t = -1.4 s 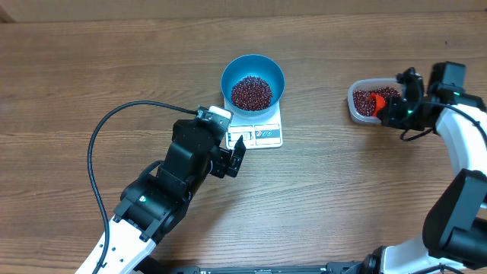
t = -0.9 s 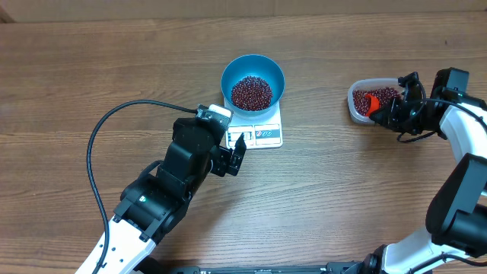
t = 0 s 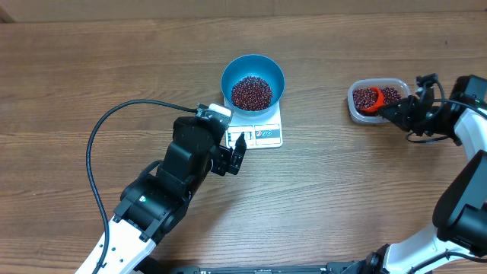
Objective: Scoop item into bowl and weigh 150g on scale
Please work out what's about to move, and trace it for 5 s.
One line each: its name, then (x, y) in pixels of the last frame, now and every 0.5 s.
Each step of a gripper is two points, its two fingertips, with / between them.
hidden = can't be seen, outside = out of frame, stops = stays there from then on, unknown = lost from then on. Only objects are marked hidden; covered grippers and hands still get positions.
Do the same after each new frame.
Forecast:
orange measuring scoop: (374, 101) (373, 93) (372, 85) (352, 79) (303, 76) (271, 75) (262, 74) (260, 74) (258, 74) (258, 72) (285, 42)
robot's right gripper: (379, 111)/(379, 111) (389, 108)/(389, 108) (389, 101)/(389, 101) (362, 94)/(362, 94) (315, 88)/(315, 88) (282, 88)/(282, 88) (281, 83)/(281, 83) (279, 86)/(279, 86) (275, 84)/(275, 84) (275, 84)/(275, 84) (305, 57)/(305, 57)

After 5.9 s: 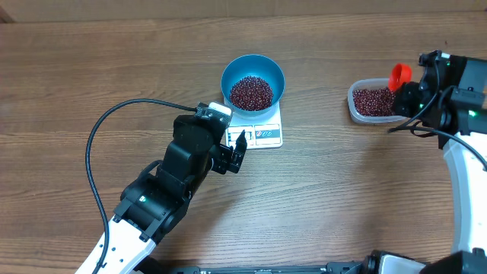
orange measuring scoop: (400, 79) (392, 92) (383, 102) (374, 103) (368, 103) (367, 103) (372, 103) (366, 97) (352, 88) (332, 79) (281, 80)
robot's right gripper: (399, 95)/(399, 95) (391, 113)/(391, 113) (381, 116)/(381, 116) (370, 115)/(370, 115) (363, 114)/(363, 114) (364, 114)/(364, 114) (375, 112)/(375, 112) (391, 111)/(391, 111) (386, 101)/(386, 101) (340, 94)/(340, 94) (288, 91)/(288, 91)

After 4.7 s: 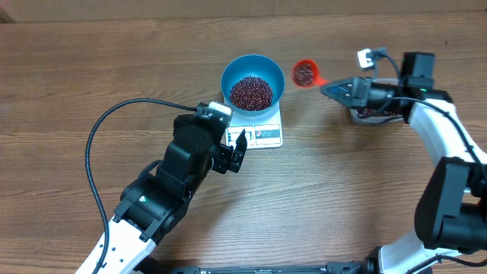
orange measuring scoop: (309, 75) (263, 83) (260, 83) (258, 82) (256, 82) (256, 75) (257, 71) (328, 45) (370, 80) (391, 99) (389, 101)
robot's right gripper: (319, 89)/(319, 89) (275, 95)/(275, 95) (273, 94)/(273, 94) (274, 92)/(274, 92) (274, 92)/(274, 92) (273, 85)/(273, 85) (275, 82)/(275, 82) (339, 65)/(339, 65) (370, 92)/(370, 92) (391, 118)/(391, 118) (390, 119)/(390, 119)

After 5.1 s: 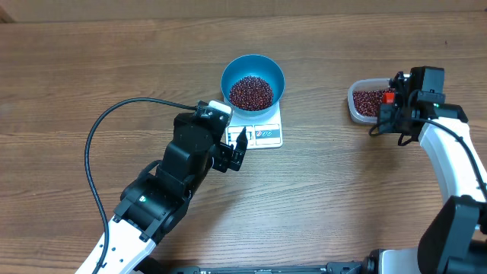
orange measuring scoop: (389, 101) (376, 104) (367, 105) (369, 101) (375, 96) (358, 91) (323, 85) (287, 79) (267, 75) (267, 75) (260, 78)
robot's right gripper: (388, 119)/(388, 119) (373, 121)/(373, 121) (363, 120)/(363, 120) (374, 119)/(374, 119) (380, 111)/(380, 111) (378, 104)/(378, 104) (340, 99)/(340, 99) (292, 92)/(292, 92) (276, 91)/(276, 91) (276, 91)/(276, 91) (271, 94)/(271, 94)

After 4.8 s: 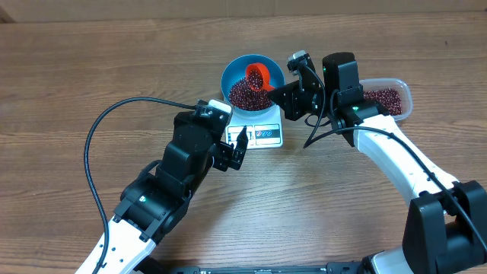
orange measuring scoop: (260, 78) (259, 78) (262, 72) (266, 71) (269, 72) (270, 70) (271, 70) (271, 72) (271, 72) stops
robot's right gripper: (271, 94)/(271, 94) (270, 93)/(270, 93) (272, 86)/(272, 86) (276, 87)/(276, 87) (279, 87)/(279, 87) (282, 86)/(282, 86) (282, 86)/(282, 86) (282, 89)/(282, 89) (282, 89)/(282, 89) (282, 83)/(282, 83) (281, 84)/(281, 84)

